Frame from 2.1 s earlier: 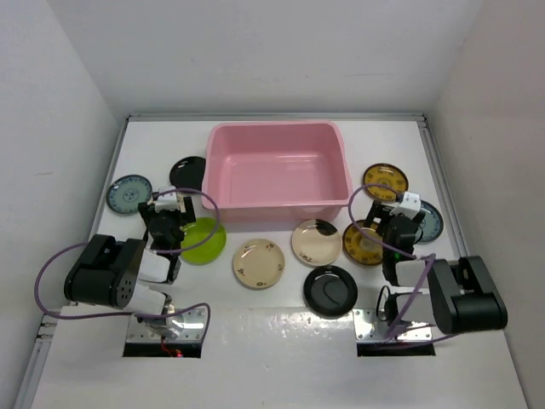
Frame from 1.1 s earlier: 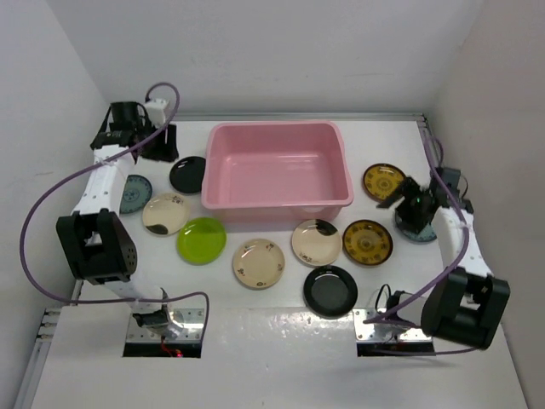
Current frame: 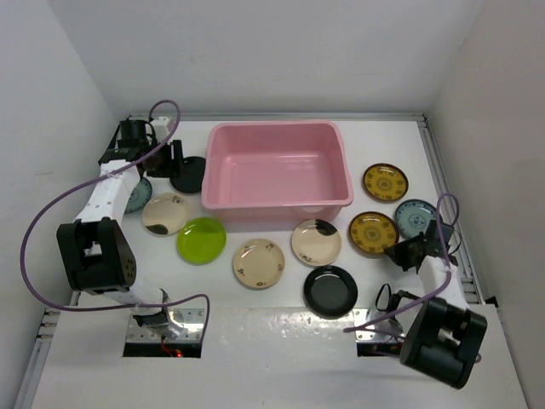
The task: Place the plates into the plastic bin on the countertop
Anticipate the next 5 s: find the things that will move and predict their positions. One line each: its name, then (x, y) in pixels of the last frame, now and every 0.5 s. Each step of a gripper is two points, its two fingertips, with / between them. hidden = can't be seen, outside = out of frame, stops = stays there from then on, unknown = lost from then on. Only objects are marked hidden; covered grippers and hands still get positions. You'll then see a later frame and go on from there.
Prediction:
yellow patterned plate: (374, 233) (409, 147) (278, 163) (268, 185) (268, 187) (268, 187) (268, 187) (268, 187) hidden hidden hidden
black plate: (190, 175) (190, 175) (190, 175) (191, 174) (193, 171) (186, 146) (210, 130) (265, 164) (267, 180) (269, 186) (269, 186)
yellow patterned plate: (385, 182) (385, 182) (385, 182) (385, 182) (385, 182) (385, 182) (385, 182) (385, 182) (383, 182) (381, 181) (380, 171)
robot's left gripper: (170, 171)/(187, 171) (165, 164)/(182, 164) (169, 172)/(185, 171) (173, 177)/(187, 174) (179, 171)/(181, 171) (167, 137)/(167, 137) (210, 87)/(210, 87) (250, 152)/(250, 152) (250, 163)/(256, 166) (245, 149)/(254, 154) (221, 133)/(232, 138)
robot's right gripper: (387, 250)/(387, 250) (423, 162)/(423, 162) (294, 161)/(294, 161) (282, 181)/(295, 185) (283, 165)/(302, 169) (360, 125)/(378, 140) (403, 165)/(416, 182) (401, 178)/(414, 193) (399, 175)/(408, 187) (399, 184)/(402, 187) (395, 187)/(395, 187)

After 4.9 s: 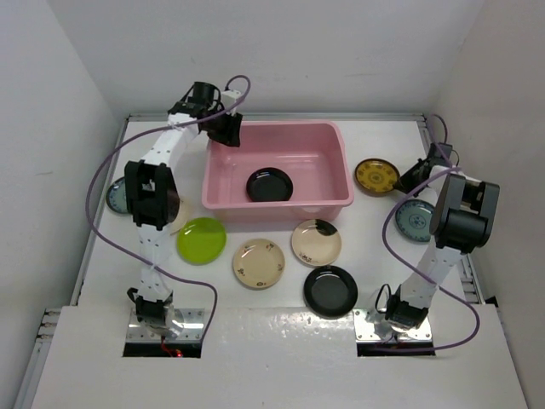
yellow patterned plate: (377, 176) (390, 151) (341, 134) (265, 169) (270, 184) (270, 185) (270, 185) (270, 185) (270, 185) (270, 185) hidden
blue patterned plate: (129, 194) (129, 194) (129, 194) (129, 194) (129, 194) (132, 196) (129, 167) (171, 121) (267, 163) (266, 180) (270, 185)
robot's left gripper: (229, 139)/(239, 144) (197, 127)/(208, 131) (161, 135)/(175, 134) (104, 168)/(125, 161) (95, 194)/(116, 187) (111, 204)/(115, 202) (110, 172)/(110, 172) (143, 92)/(143, 92) (253, 149)/(253, 149) (248, 157)/(260, 162) (233, 133)/(246, 139)
robot's right gripper: (396, 187)/(396, 187) (404, 172)/(404, 172) (351, 113)/(351, 113) (285, 168)/(285, 168) (275, 166)/(294, 168) (278, 151)/(297, 151) (317, 144)/(336, 150) (411, 208)/(423, 228) (426, 235)/(432, 258) (421, 234)/(428, 258) (424, 219)/(428, 238)

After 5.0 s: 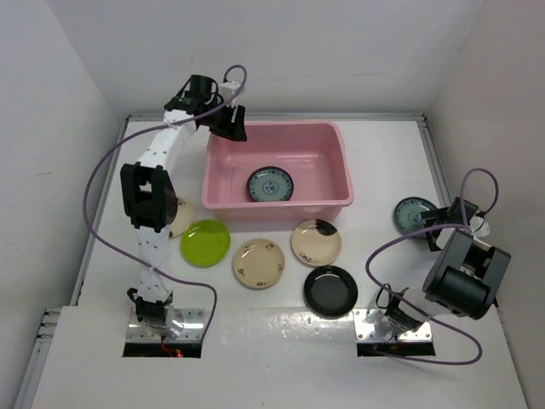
blue patterned plate: (417, 217) (403, 200) (398, 168) (329, 136) (273, 170) (270, 183) (270, 184) (270, 184) (270, 184) (270, 184) hidden
cream plate with dark patch: (169, 216) (169, 216) (169, 216) (169, 216) (169, 216) (169, 215) (168, 208) (155, 166) (223, 136) (260, 169) (268, 181)
robot's left gripper: (233, 133)/(246, 139) (209, 127)/(223, 130) (193, 125)/(208, 129) (154, 144)/(171, 144) (135, 176)/(153, 174) (139, 200)/(159, 199) (152, 213)/(153, 213) (133, 157)/(133, 157) (202, 107)/(202, 107) (247, 157)/(248, 157) (246, 151)/(257, 157)
robot's right gripper: (424, 219)/(428, 238) (416, 215)/(416, 215) (413, 189)/(413, 189) (334, 137)/(334, 137) (294, 166)/(294, 166) (278, 172)/(296, 172) (294, 153)/(313, 153) (325, 152)/(343, 158) (372, 180)/(388, 193) (365, 200)/(381, 214) (337, 235)/(349, 243)

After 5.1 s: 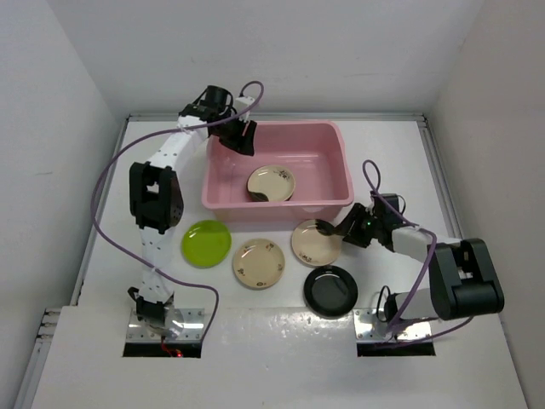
cream plate with dark patch: (316, 242) (323, 238) (343, 205) (336, 138) (287, 171) (272, 181) stops
green plate: (206, 243) (206, 243) (206, 243) (206, 243) (206, 243) (206, 243) (204, 243) (194, 242) (171, 230) (163, 203) (169, 153)
robot's left gripper: (241, 146)/(252, 153) (226, 133)/(239, 139) (218, 130)/(231, 136) (184, 131)/(202, 137) (160, 144)/(179, 146) (163, 177)/(178, 183) (181, 236)/(191, 242) (181, 234)/(181, 234) (147, 219)/(151, 220) (152, 222)/(152, 222) (134, 126)/(134, 126)
robot's right gripper: (333, 232)/(342, 238) (339, 240)/(339, 240) (402, 218)/(402, 218) (347, 133)/(347, 133) (291, 168)/(293, 169) (289, 160)/(313, 158) (322, 184)/(348, 183) (331, 187)/(358, 187) (334, 189)/(361, 189) (337, 193)/(365, 193) (339, 194)/(366, 195)

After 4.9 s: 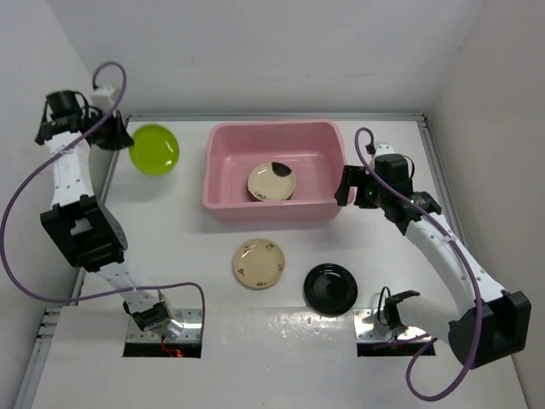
green plate: (154, 149) (231, 167) (272, 176) (271, 180) stops
black plate: (330, 289) (330, 289) (329, 288) (322, 284) (312, 270) (281, 192) (270, 177) stops
robot's left gripper: (134, 141)/(134, 141) (238, 140)/(238, 140) (253, 158)/(257, 161) (247, 155)/(258, 161) (237, 137)/(250, 145) (192, 127)/(208, 133) (182, 126)/(199, 133) (178, 134)/(196, 140) (162, 138)/(180, 143) (155, 138)/(174, 142) (157, 139)/(175, 143)
robot's right gripper: (338, 194)/(365, 195) (350, 222)/(377, 228) (345, 271)/(371, 280) (345, 288)/(348, 288) (330, 258)/(330, 258) (295, 154)/(295, 154) (279, 167)/(300, 169) (282, 221)/(295, 217) (271, 253)/(284, 249) (277, 253)/(288, 250) (282, 265)/(294, 261)

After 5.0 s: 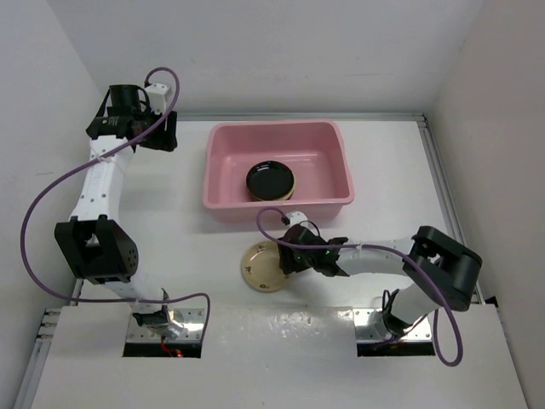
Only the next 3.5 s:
beige floral plate: (267, 266) (257, 282) (247, 182) (268, 177) stops
robot's left gripper: (157, 139)/(175, 143) (153, 141)/(171, 144) (125, 140)/(145, 143) (115, 145)/(136, 147) (116, 147)/(137, 148) (121, 147)/(141, 148) (133, 146)/(152, 148) (135, 147)/(154, 150)
robot's right gripper: (282, 265)/(294, 261) (277, 265)/(277, 265) (267, 173)/(267, 173) (287, 168)/(292, 169) (278, 146)/(304, 144) (404, 177)/(430, 196) stops

